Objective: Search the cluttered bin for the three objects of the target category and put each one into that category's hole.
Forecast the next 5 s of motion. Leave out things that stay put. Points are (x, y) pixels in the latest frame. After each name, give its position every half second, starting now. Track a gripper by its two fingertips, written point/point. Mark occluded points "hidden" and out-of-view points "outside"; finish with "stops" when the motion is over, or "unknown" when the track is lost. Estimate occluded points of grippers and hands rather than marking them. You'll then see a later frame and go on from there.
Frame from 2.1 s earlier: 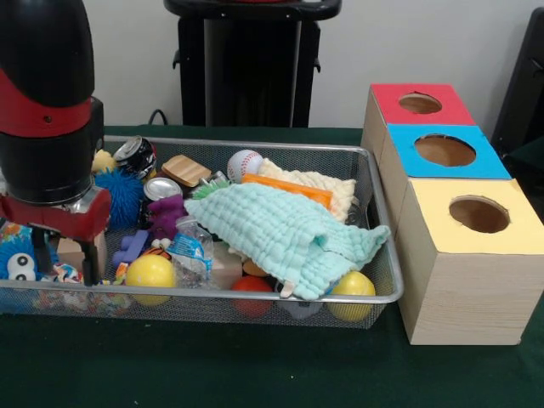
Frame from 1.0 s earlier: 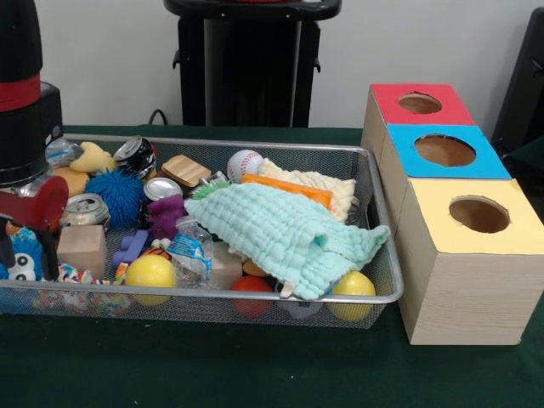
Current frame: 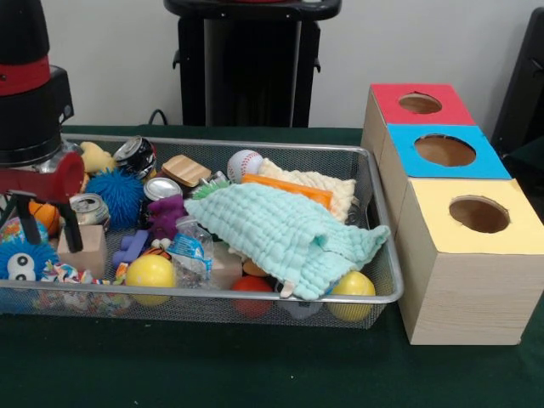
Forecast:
gripper: (61, 249)/(30, 244) (101, 255)/(69, 253) (118, 268)/(85, 268) (113, 270)/(79, 269) (101, 270)/(68, 269) (97, 272)/(63, 271) (97, 279)/(63, 278) (93, 289)/(58, 288) (93, 290)/(58, 289) (92, 292)/(57, 291) (84, 297)/(55, 296)

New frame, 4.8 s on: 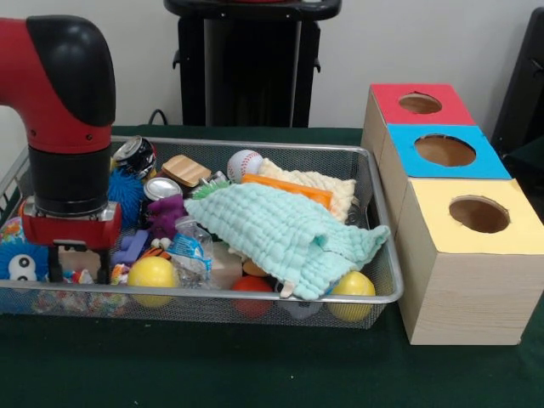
crumpled multicolored paper: (82, 293) (82, 289) (82, 287) (85, 259) (54, 185) (50, 108) (78, 47) (156, 10) (287, 3) (380, 18) (409, 61)
gripper: (90, 295)/(56, 294) (73, 298)/(62, 297) (67, 298)/(67, 298) (66, 279)/(66, 279) (34, 204)/(34, 204) outside (25, 48)/(25, 48) outside outside (375, 4)/(375, 4) (394, 66)/(394, 66)

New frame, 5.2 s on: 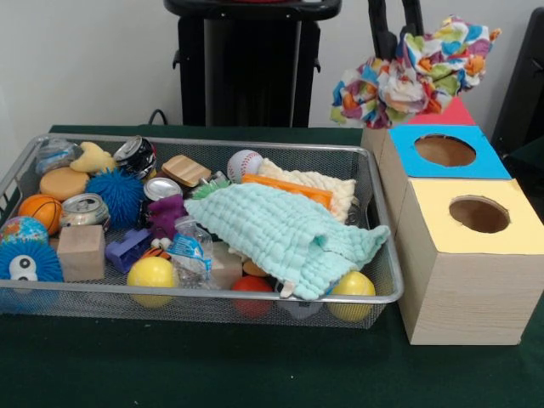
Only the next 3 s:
crumpled multicolored paper: (413, 76) (416, 101) (418, 111) (431, 127) (453, 131) (463, 133) (460, 135)
gripper: (393, 84)/(393, 84) (395, 111)/(395, 111) (397, 123)/(397, 123) (406, 136)/(406, 136) (429, 144)/(429, 144) (445, 145)/(445, 145) (440, 148)/(440, 148)

